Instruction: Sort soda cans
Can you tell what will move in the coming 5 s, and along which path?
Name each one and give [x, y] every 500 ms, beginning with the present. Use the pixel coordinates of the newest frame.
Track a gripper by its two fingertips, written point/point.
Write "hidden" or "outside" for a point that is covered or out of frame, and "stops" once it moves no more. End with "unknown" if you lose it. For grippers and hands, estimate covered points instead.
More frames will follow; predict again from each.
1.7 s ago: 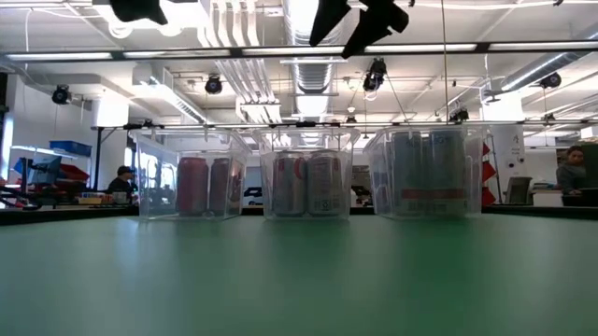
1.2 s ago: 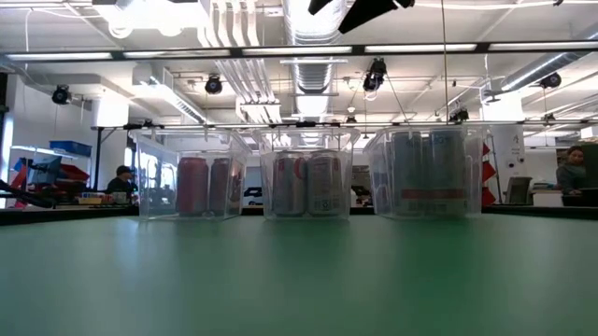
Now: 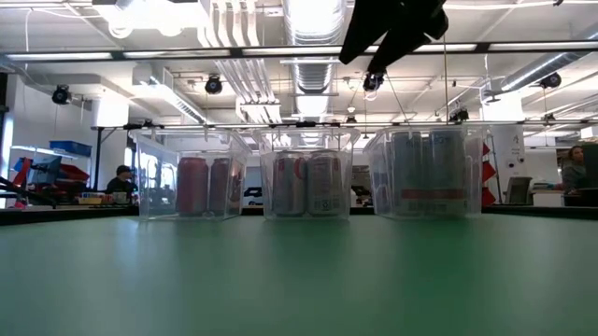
orange Fanta can: hidden hidden hidden hidden hidden [7, 52] [99, 53] [168, 83] [180, 133] [185, 167] [185, 176]
left gripper: outside outside outside outside outside outside [142, 47]/[163, 43] [154, 76]/[171, 72] [175, 124]/[184, 121] [184, 160]/[189, 160] [198, 149]/[206, 147]
right gripper: [342, 63]/[370, 74] [342, 63]/[371, 77] [342, 63]/[372, 77] [343, 63]/[372, 80] [345, 63]/[374, 84] [370, 48]/[387, 71] [377, 39]/[389, 58] [353, 54]/[372, 70] [321, 80]/[350, 94] [310, 83]/[339, 99] [326, 83]/[354, 94]

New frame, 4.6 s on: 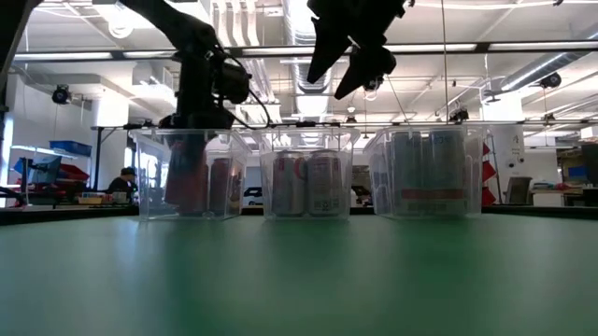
left gripper: [185, 166]/[190, 167] [201, 145]/[211, 142] [217, 123]/[231, 117] [234, 102]/[252, 91] [288, 79]/[301, 61] [343, 57]/[349, 30] [397, 35]/[397, 0] [390, 38]/[391, 0] [374, 23]/[377, 0] [371, 7]/[374, 0] [370, 14]/[374, 2]
right gripper: [309, 83]/[337, 99] [330, 83]/[359, 93] [350, 82]/[380, 87] [371, 82]/[401, 81] outside outside outside outside outside outside outside

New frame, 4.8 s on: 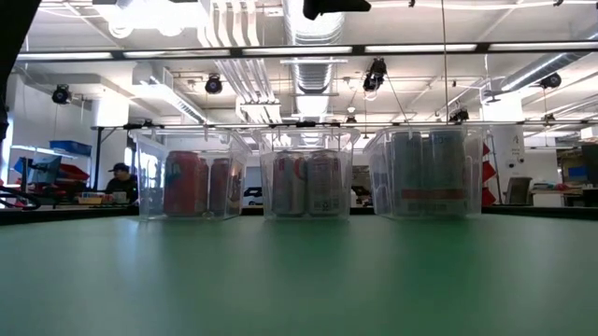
orange Fanta can: hidden hidden hidden [590, 162] [557, 162] [504, 162] [430, 164] [374, 166] [356, 167] stops
left gripper: [371, 7]/[374, 0] [370, 24]/[375, 5] [368, 40]/[377, 10] [370, 55]/[380, 14] [381, 66]/[388, 17] [357, 69]/[362, 8] [317, 75]/[317, 13] [308, 81]/[307, 21] [330, 89]/[334, 39] [346, 110]/[358, 87] [353, 108]/[363, 79]
right gripper: outside outside outside outside [575, 161]/[596, 163] [535, 162]/[555, 166] [462, 170]/[475, 175] [418, 171]/[423, 177] [434, 163]/[432, 170] [458, 152]/[457, 157] [459, 156]/[458, 162]

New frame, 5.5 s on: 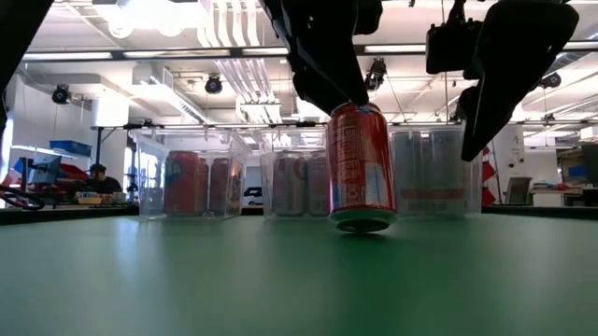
orange Fanta can: [361, 168] [365, 167] [367, 166] [367, 166] [350, 154] [295, 108] [238, 87] [216, 132] [214, 161] [212, 171] [211, 182]
left gripper: [349, 119]/[365, 105] [357, 97]/[368, 75] [360, 99]/[374, 81] [360, 121]/[382, 113] [343, 130]/[367, 128] [289, 94]/[307, 95] [233, 76]/[249, 77] [214, 122]/[227, 123] [215, 141]/[228, 139] [219, 129]/[234, 123] [223, 116]/[240, 108]
right gripper: [464, 156]/[464, 161] [464, 156]/[464, 161] [464, 156]/[464, 161] [466, 156]/[466, 162] [467, 157]/[468, 162] [459, 148]/[462, 161] [440, 134]/[451, 159] [427, 134]/[449, 160] [413, 118]/[437, 145] [384, 76]/[407, 105] [356, 34]/[376, 66]

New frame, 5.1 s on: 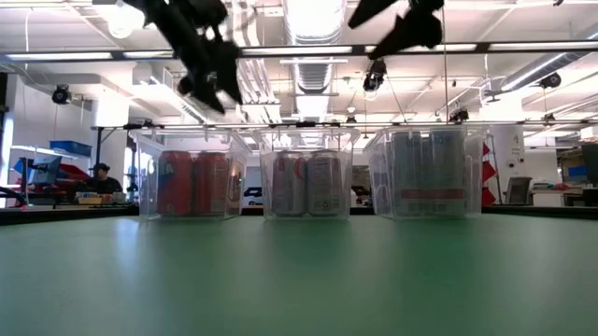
left gripper: [224, 114]/[241, 105] outside outside outside [154, 23]/[146, 6] [149, 48]/[127, 22] [131, 32]/[93, 43] [133, 47]/[87, 51] [149, 83]/[99, 49] [149, 79]/[99, 46] [149, 85]/[100, 50]
right gripper: [350, 26]/[370, 58] outside outside outside outside [489, 39]/[485, 5] [494, 78]/[484, 19] [497, 104]/[482, 41] [499, 121]/[478, 68] stops

